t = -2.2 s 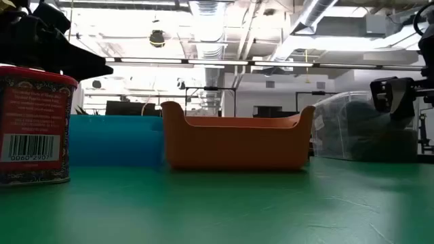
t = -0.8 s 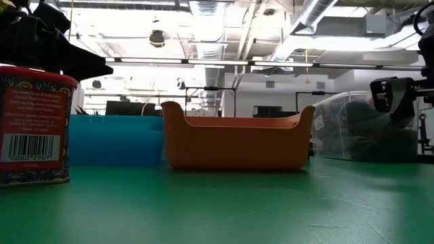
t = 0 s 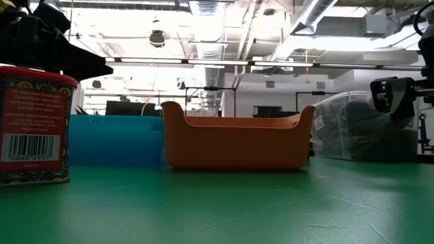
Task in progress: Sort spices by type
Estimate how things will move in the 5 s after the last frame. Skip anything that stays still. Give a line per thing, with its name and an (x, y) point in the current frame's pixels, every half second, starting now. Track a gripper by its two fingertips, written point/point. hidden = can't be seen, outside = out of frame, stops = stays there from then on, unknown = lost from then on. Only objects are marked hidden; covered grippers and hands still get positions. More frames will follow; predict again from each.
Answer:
robot's left gripper: (112, 72)/(104, 64) (112, 72)/(104, 64) (111, 74)/(106, 59) (111, 76)/(108, 57) (111, 76)/(107, 58) (108, 18)/outside (119, 23)/(110, 4) (128, 24)/(122, 7) (130, 45)/(130, 36) (130, 42)/(130, 33) (131, 41)/(128, 32)
robot's right gripper: outside/(392, 114) outside/(392, 114) outside/(382, 89) outside outside outside/(320, 15) (289, 4)/(288, 24) (282, 41)/(283, 50) (284, 86)/(293, 88) (292, 121)/(306, 118) (289, 123)/(306, 123)

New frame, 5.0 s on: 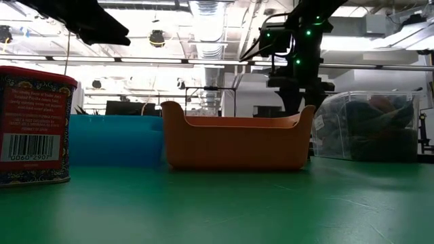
dark rectangular spice tin: hidden hidden (303, 133) (300, 104) (256, 78) (230, 88) (210, 105) (195, 119) hidden hidden hidden
robot's left gripper: (131, 41)/(128, 32) (130, 42)/(127, 33) (129, 45)/(126, 36) (127, 47)/(126, 37) (130, 40)/(126, 24) (130, 32)/(123, 15) (127, 39)/(118, 23) (127, 38)/(119, 21) (122, 41)/(112, 25) (122, 43)/(112, 26) (124, 43)/(114, 29)
robot's right gripper: (289, 123)/(306, 123) (290, 139)/(305, 136) (296, 133)/(303, 132) (302, 100)/(308, 102) (251, 63)/(256, 69) (209, 86)/(214, 89) (198, 107)/(201, 108) (190, 110)/(193, 111) (201, 122)/(203, 123) (216, 103)/(218, 103) (259, 106)/(260, 106)

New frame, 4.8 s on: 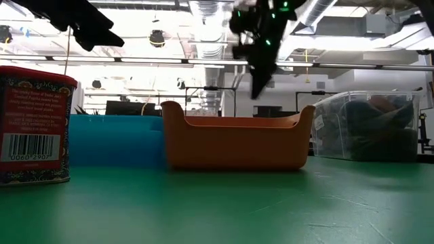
robot's left gripper: (123, 42)/(113, 26) (123, 46)/(113, 32) (122, 50)/(112, 37) (121, 51)/(111, 39) (120, 52)/(110, 40) (120, 53)/(110, 41) stops
robot's right gripper: (253, 101)/(255, 101) (257, 107)/(258, 108) (259, 128)/(259, 127) (262, 128)/(262, 127) (263, 127)/(263, 127) (264, 128)/(265, 129) (260, 128)/(260, 128) (260, 127)/(261, 128) (262, 126)/(262, 127) (263, 123)/(264, 124) (261, 129)/(263, 129)

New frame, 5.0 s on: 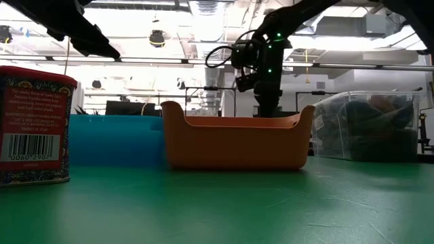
dark green spice tin with barcode: hidden hidden hidden hidden hidden hidden (266, 102) (243, 94) (224, 116) hidden hidden
robot's right gripper: (261, 129)/(263, 129) (258, 120)/(259, 119) (268, 121)/(266, 122) (265, 130)/(262, 129) (265, 135)/(262, 134) (274, 134)/(271, 134) (272, 100)/(269, 101) (236, 83)/(233, 84) (218, 104)/(216, 104) (204, 125)/(202, 123) (211, 97)/(208, 97)

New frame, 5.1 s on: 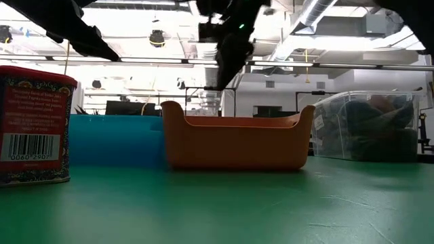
black spice tin with barcode: hidden hidden hidden hidden hidden (262, 118) (238, 95) (241, 108) (244, 120) (244, 115) (241, 84)
robot's left gripper: (117, 57)/(107, 47) (115, 61)/(105, 52) (114, 64)/(104, 54) (112, 65)/(102, 56) (113, 65)/(103, 56) (116, 63)/(107, 55) (117, 61)/(109, 53) (117, 61)/(109, 52) (117, 61)/(109, 53) (120, 57)/(112, 47) (167, 57)/(167, 51)
robot's right gripper: (222, 89)/(219, 90) (276, 116)/(281, 115) (283, 126)/(288, 126) (280, 148)/(285, 146) (288, 142)/(290, 141) (251, 98)/(251, 100) (232, 100)/(231, 101) (230, 109)/(230, 109) (231, 126)/(230, 126) (249, 120)/(247, 120) (249, 86)/(246, 88)

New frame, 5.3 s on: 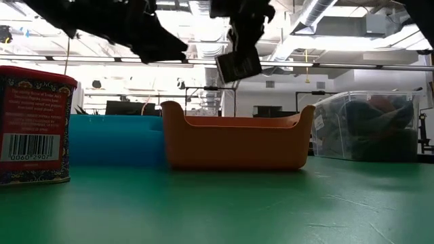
black spice tin with barcode: (239, 65) (238, 65) (238, 64) (237, 64) (239, 61) (242, 59) (251, 62) (256, 83) hidden hidden hidden
robot's left gripper: (187, 56)/(188, 48) (201, 43)/(203, 31) (200, 44)/(205, 33) (211, 73)/(218, 64) (211, 79)/(217, 71) (209, 82)/(215, 75) (206, 76)/(212, 69) (170, 56)/(171, 46) (151, 53)/(151, 42) (150, 55)/(149, 44) (149, 57)/(148, 46)
robot's right gripper: (235, 64)/(232, 67) (229, 58)/(227, 61) (220, 53)/(218, 56) (231, 59)/(229, 62) (232, 58)/(230, 61) (233, 57)/(231, 60) (247, 60)/(244, 64) (245, 98)/(243, 99) (233, 112)/(232, 113) (236, 141)/(234, 140) (234, 138)/(232, 138)

